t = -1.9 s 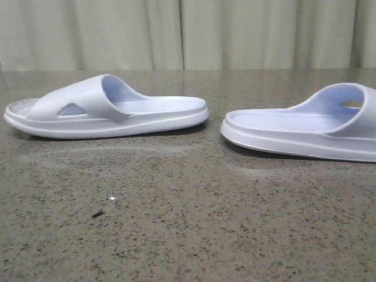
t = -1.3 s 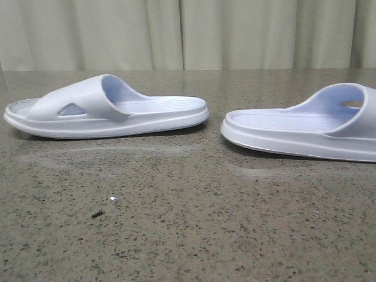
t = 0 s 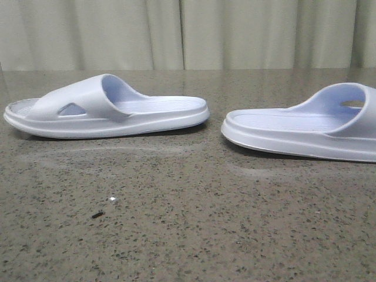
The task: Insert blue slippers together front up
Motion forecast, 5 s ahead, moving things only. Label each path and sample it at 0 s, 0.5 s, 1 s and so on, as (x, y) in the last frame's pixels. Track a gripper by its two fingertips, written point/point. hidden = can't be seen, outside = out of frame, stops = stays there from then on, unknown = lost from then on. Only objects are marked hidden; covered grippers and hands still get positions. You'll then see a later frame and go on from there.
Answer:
pale blue slipper: (106, 110) (106, 110) (106, 110) (106, 110) (106, 110) (106, 110) (112, 110) (117, 109) (127, 107) (137, 104) (152, 92)
left gripper: outside outside outside outside outside outside outside (58, 94)/(38, 123) (64, 96)/(46, 121) (65, 100)/(56, 113) (78, 80)/(69, 95)

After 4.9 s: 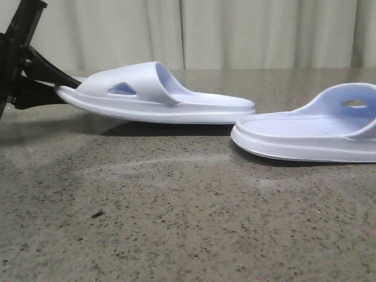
pale blue slipper: (154, 98) (141, 64) (129, 30) (125, 21) (125, 21) (125, 22) (125, 23) (125, 23) (125, 23) (125, 23) (138, 20)
pale blue slipper: (344, 127) (344, 127) (344, 127) (344, 127) (344, 127) (344, 127) (343, 127) (337, 126) (331, 120) (326, 78) hidden
left gripper: (81, 86)/(72, 100) (64, 54)/(55, 70) (47, 22)/(39, 40) (42, 13)/(34, 32) (42, 13)/(34, 32) (42, 13)/(34, 32) (42, 14)/(34, 33) (42, 14)/(34, 33) (42, 14)/(34, 33) (42, 14)/(34, 33) (51, 12)/(44, 32)

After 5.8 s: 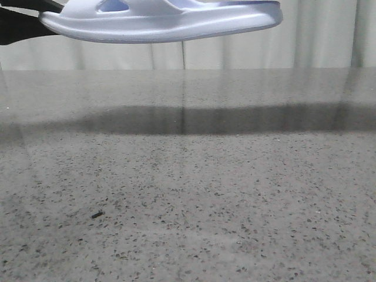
pale blue slipper: (157, 15) (154, 22) (149, 25) (149, 26) (146, 36) (140, 45) (145, 35) (150, 21) (160, 22) (159, 19) (160, 15)
pale blue slipper: hidden (244, 0) (242, 0) (240, 4) (227, 27) (217, 29) (217, 27) (218, 25) (222, 26) (219, 25) (221, 18)
left gripper: (66, 9)/(60, 30) (65, 15)/(59, 34) (66, 8)/(59, 27) (68, 4)/(60, 22) (71, 4)/(61, 22) (73, 6)/(60, 22) outside outside outside outside outside
right gripper: outside outside outside (341, 0)/(347, 11) (325, 28)/(332, 42) (310, 25)/(318, 39) (309, 35)/(316, 49) (308, 51)/(313, 65) (308, 55)/(314, 69) (298, 55)/(305, 69) (300, 47)/(305, 63)

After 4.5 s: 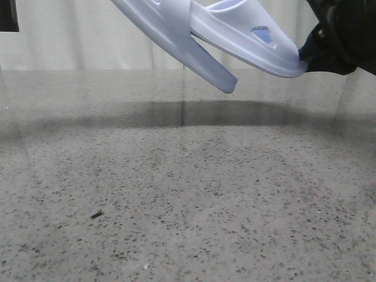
pale blue slipper: (159, 19) (160, 15) (160, 10) (200, 2) (213, 0) (194, 34) (173, 80) (175, 98) (174, 108) (173, 113) (173, 115)
pale blue slipper: (219, 25) (221, 18) (223, 10) hidden hidden hidden (253, 60) (249, 75) (247, 85) (244, 88) (240, 86)
left gripper: outside outside outside outside outside outside (101, 51)/(86, 68) (105, 78)/(90, 94) (109, 68)/(86, 106) (109, 65)/(81, 113) (95, 84)/(68, 119)
right gripper: (298, 55)/(305, 69) (300, 47)/(305, 63) (299, 28)/(316, 61) outside outside outside outside outside outside outside outside

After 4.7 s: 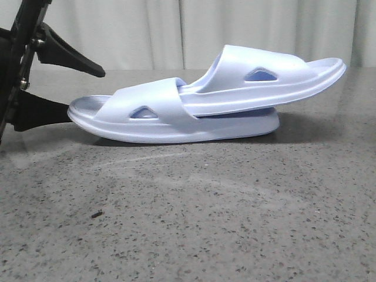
left gripper: (105, 73)/(78, 116) (89, 91)/(62, 122) outside outside outside outside outside outside outside outside outside

